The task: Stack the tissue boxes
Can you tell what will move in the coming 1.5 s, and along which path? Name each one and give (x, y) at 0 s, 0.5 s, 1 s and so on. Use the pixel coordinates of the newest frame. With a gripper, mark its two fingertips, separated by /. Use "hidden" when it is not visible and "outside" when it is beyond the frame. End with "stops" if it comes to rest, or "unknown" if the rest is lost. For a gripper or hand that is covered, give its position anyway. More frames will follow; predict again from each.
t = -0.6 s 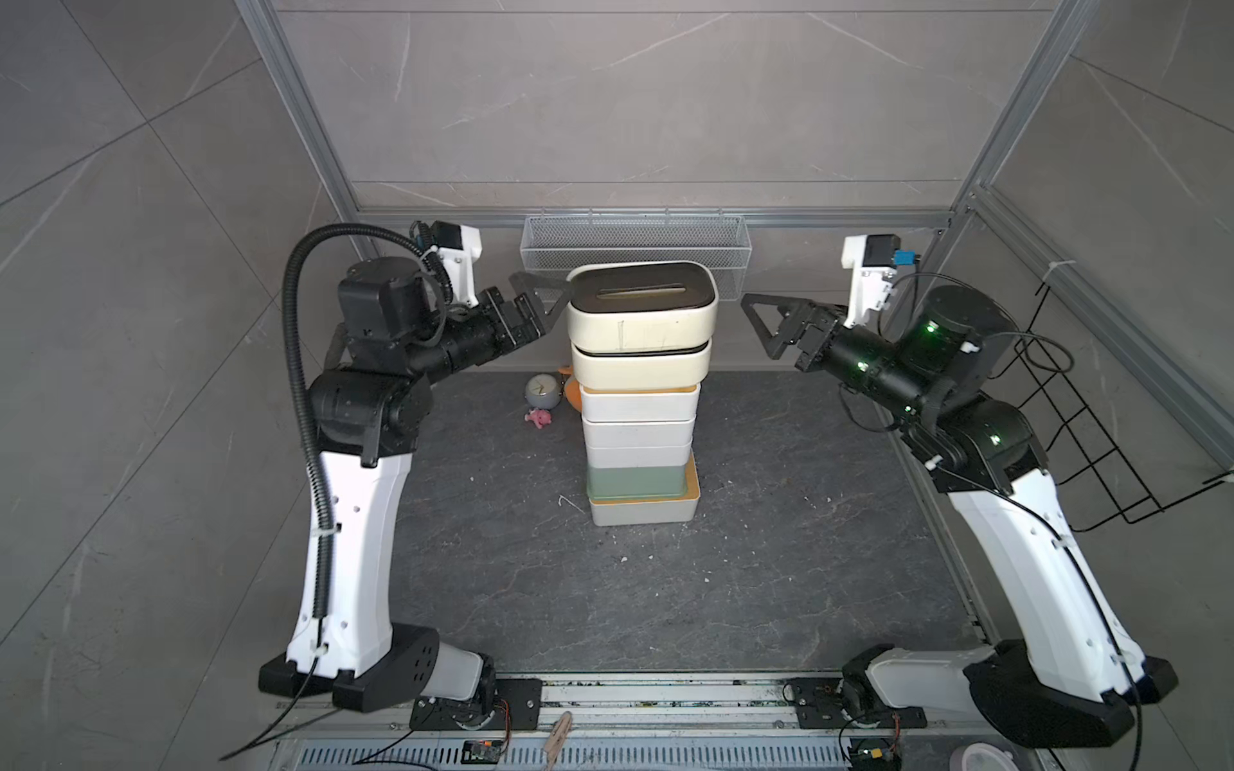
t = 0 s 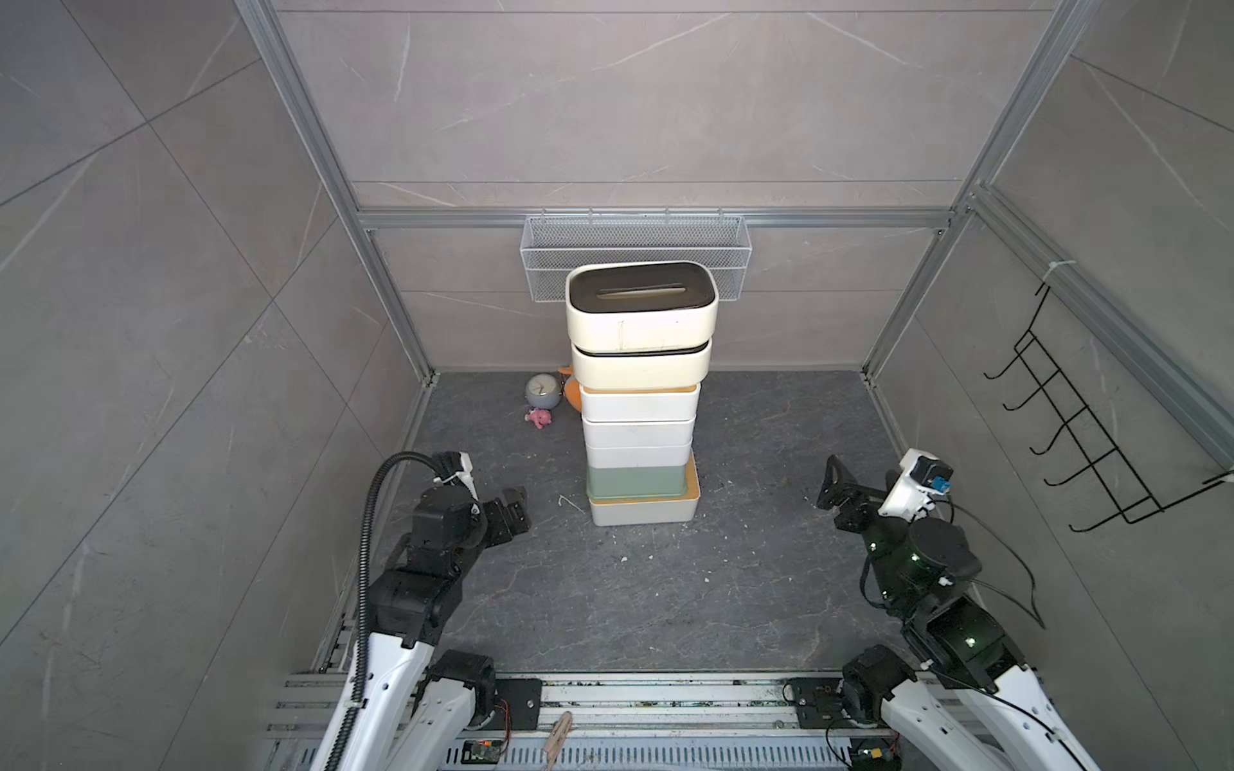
robot's left gripper: (470, 506)/(523, 490) (433, 521)/(483, 493) (446, 506)/(496, 493) (449, 489)/(498, 478)
robot's right gripper: (829, 457)/(885, 471) (844, 501)/(897, 527) (822, 476)/(870, 495) (781, 465)/(827, 467)

